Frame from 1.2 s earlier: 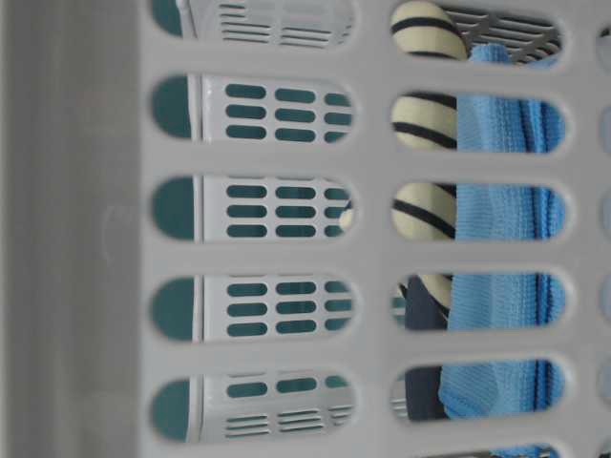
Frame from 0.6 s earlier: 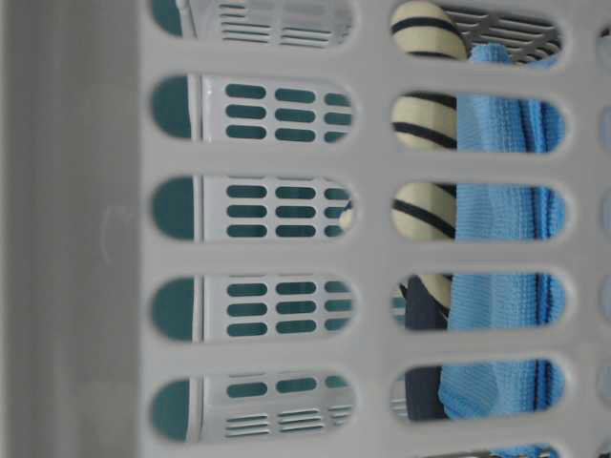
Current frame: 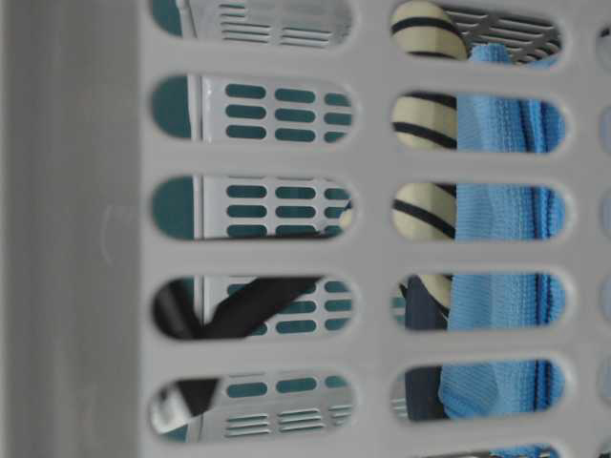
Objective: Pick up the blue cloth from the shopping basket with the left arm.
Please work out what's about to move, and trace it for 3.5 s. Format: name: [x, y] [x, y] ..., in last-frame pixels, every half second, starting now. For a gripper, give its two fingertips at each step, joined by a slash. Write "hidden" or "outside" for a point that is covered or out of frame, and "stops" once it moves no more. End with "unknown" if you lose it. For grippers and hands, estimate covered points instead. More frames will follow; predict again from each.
blue cloth: [506, 250] [508, 254] [450, 237] [362, 231] [280, 239] [197, 248] [181, 250] [181, 250]
black robot gripper: [368, 242]/[351, 261] [494, 239]/[481, 262] [433, 233]/[423, 258] [308, 227]/[298, 253] [222, 226]/[213, 251] [136, 225]/[129, 248] [119, 225]/[113, 248] [119, 225]/[113, 248]

